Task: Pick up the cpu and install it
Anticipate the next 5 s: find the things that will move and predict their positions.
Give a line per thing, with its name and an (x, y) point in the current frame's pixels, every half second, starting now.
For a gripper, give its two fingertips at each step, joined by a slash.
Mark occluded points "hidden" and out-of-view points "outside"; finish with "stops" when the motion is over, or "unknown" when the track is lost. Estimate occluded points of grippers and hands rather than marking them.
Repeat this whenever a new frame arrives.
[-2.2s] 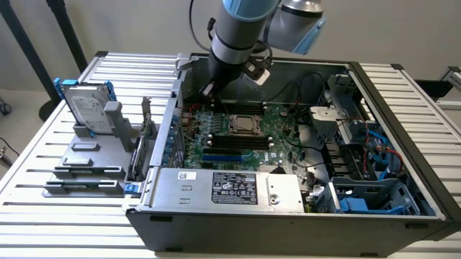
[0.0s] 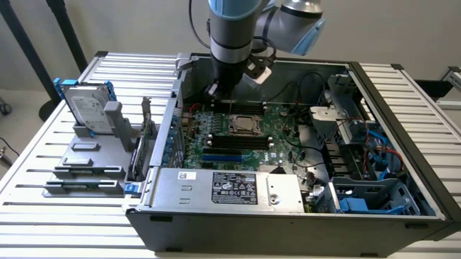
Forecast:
metal CPU socket lever: (231, 104) (235, 106) (238, 107) stops
gripper: (226, 97)/(226, 97) (229, 97)/(229, 97) (231, 97)/(231, 97) (232, 99)/(232, 99) (232, 102)/(232, 101) (232, 104)/(232, 103) (232, 105)/(232, 105) (231, 108)/(232, 108) stops

